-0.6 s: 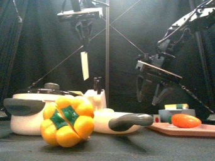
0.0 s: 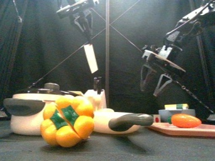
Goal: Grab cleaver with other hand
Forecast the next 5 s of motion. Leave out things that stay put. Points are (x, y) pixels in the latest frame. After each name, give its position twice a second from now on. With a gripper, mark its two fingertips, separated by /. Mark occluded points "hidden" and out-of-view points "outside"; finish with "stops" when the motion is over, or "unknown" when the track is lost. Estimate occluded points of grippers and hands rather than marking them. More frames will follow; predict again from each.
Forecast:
white cleaver with black handle: (90, 55) (103, 61) (116, 67) (130, 72) (145, 77) (150, 66) (143, 62) (139, 55) (138, 55) (139, 55) (148, 56)
robot's left gripper: (86, 33)/(94, 31) (101, 29)/(106, 21) (107, 38)/(110, 31) (118, 50)/(121, 45) (130, 55)/(132, 49) (134, 47)/(134, 39) (119, 50)/(120, 44) (116, 46)/(117, 40) (115, 46)/(115, 40) (115, 47)/(115, 40) (120, 50)/(121, 44)
robot's right gripper: (142, 86)/(156, 91) (152, 61)/(160, 72) (167, 53)/(167, 66) (166, 50)/(165, 61) (166, 49)/(166, 61) (168, 50)/(168, 63) (171, 45)/(170, 58) (170, 41)/(169, 53) (175, 46)/(173, 59) (181, 53)/(179, 67) (180, 49)/(177, 62)

